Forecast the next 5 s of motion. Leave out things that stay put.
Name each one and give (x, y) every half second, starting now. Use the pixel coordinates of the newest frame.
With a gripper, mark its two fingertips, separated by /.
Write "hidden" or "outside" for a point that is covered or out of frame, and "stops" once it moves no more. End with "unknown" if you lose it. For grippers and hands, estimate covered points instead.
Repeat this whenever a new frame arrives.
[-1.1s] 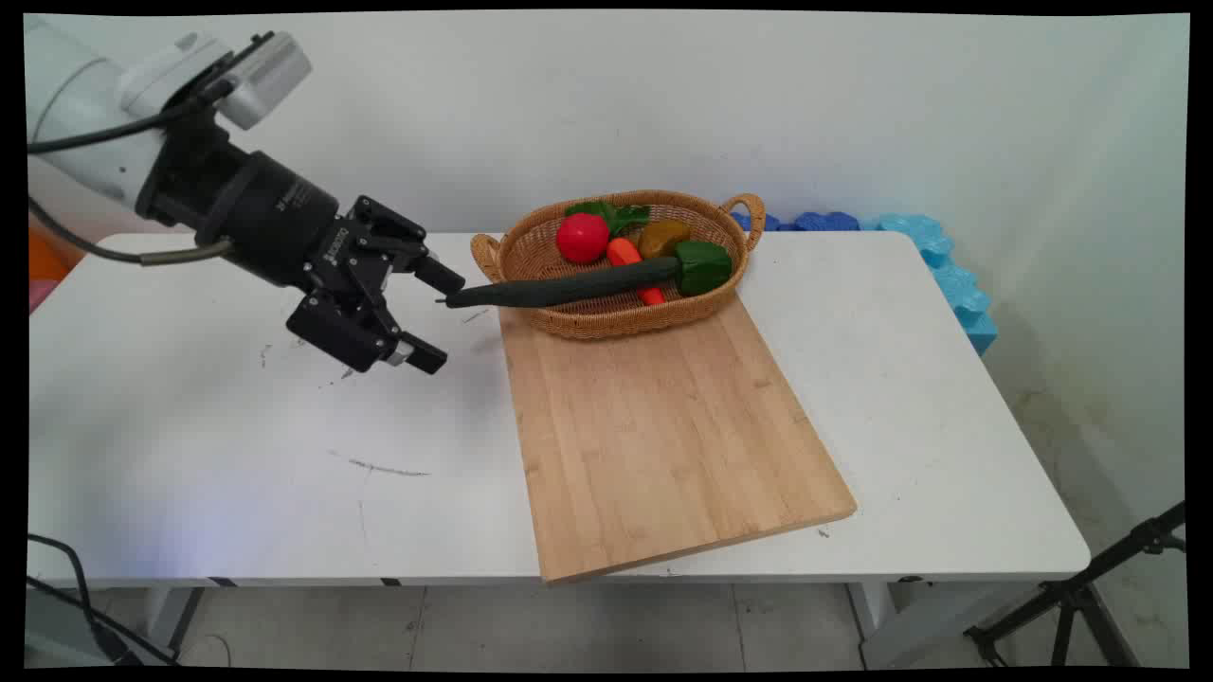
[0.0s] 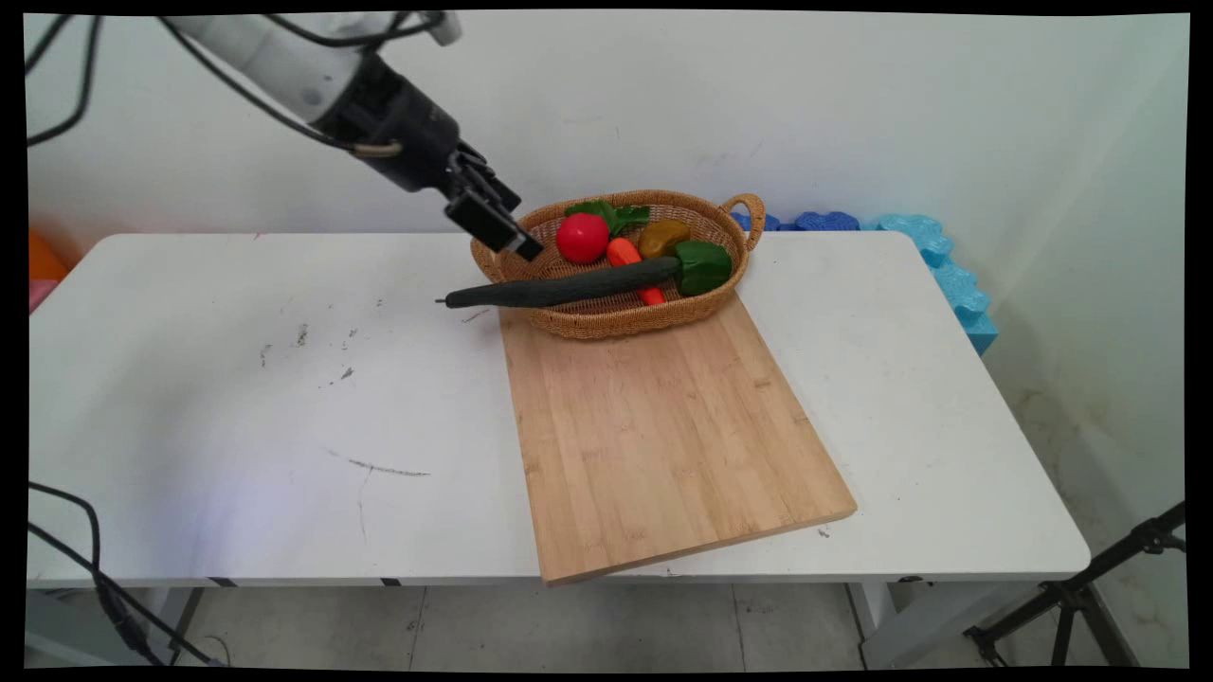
dark green cucumber: (567, 286) (567, 286) (567, 286) (567, 286) (568, 286) (568, 284) (565, 258) (562, 232) (567, 253) (576, 297) (589, 339)
black robot gripper: (519, 205)/(534, 254) (546, 213)/(566, 256) (572, 223)/(589, 262) (590, 242)/(605, 278) (595, 256)/(606, 283) (599, 267)/(607, 286) (601, 242)/(609, 260) (604, 217)/(611, 234) (608, 237)/(614, 255) (613, 281)/(616, 299) (620, 324)/(622, 343)

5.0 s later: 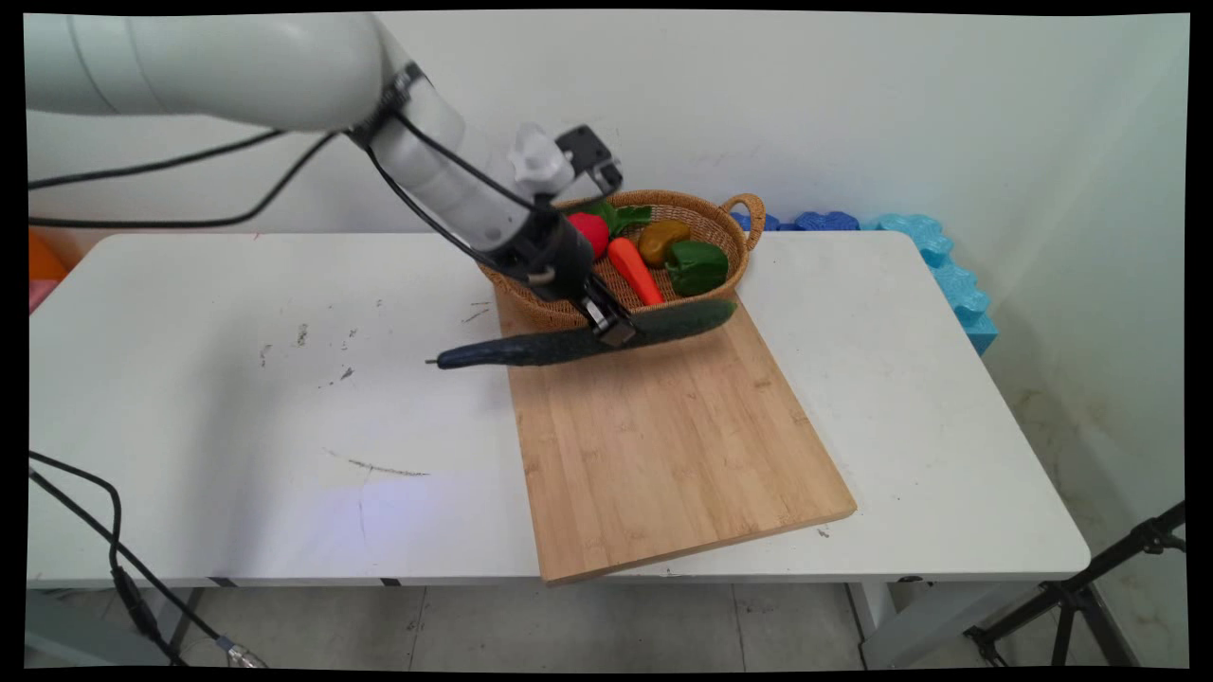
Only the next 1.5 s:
dark green cucumber: (589, 339) (605, 363) (613, 374) (618, 381)
black robot gripper: (620, 324)/(622, 343) (634, 350)/(638, 369) (640, 359)/(645, 380) (643, 362)/(650, 386)

